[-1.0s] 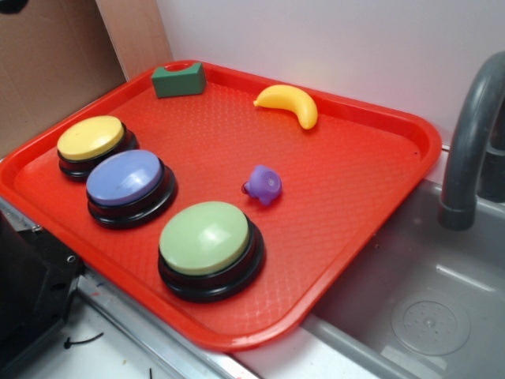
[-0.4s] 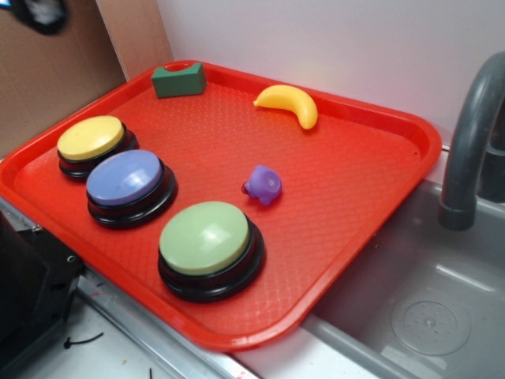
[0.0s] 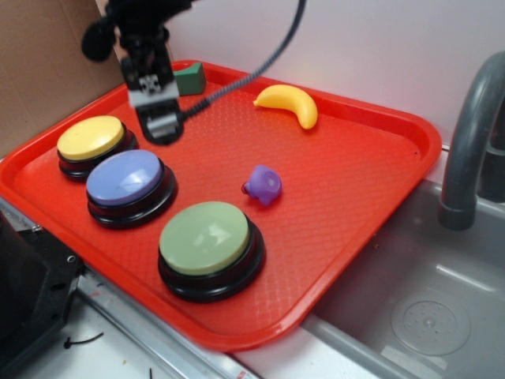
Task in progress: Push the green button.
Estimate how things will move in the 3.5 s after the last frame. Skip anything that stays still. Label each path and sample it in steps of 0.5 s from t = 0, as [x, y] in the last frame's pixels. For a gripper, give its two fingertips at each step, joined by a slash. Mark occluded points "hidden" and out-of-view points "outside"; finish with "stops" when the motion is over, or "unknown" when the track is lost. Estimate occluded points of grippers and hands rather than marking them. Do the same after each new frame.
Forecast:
robot's right gripper: [164, 75]/[176, 122] [193, 150]/[192, 207] [250, 202]/[243, 255] [239, 173]/[226, 225] [207, 132]/[198, 185] [166, 115]/[162, 163] [147, 93]/[148, 136] [130, 67]/[137, 105]

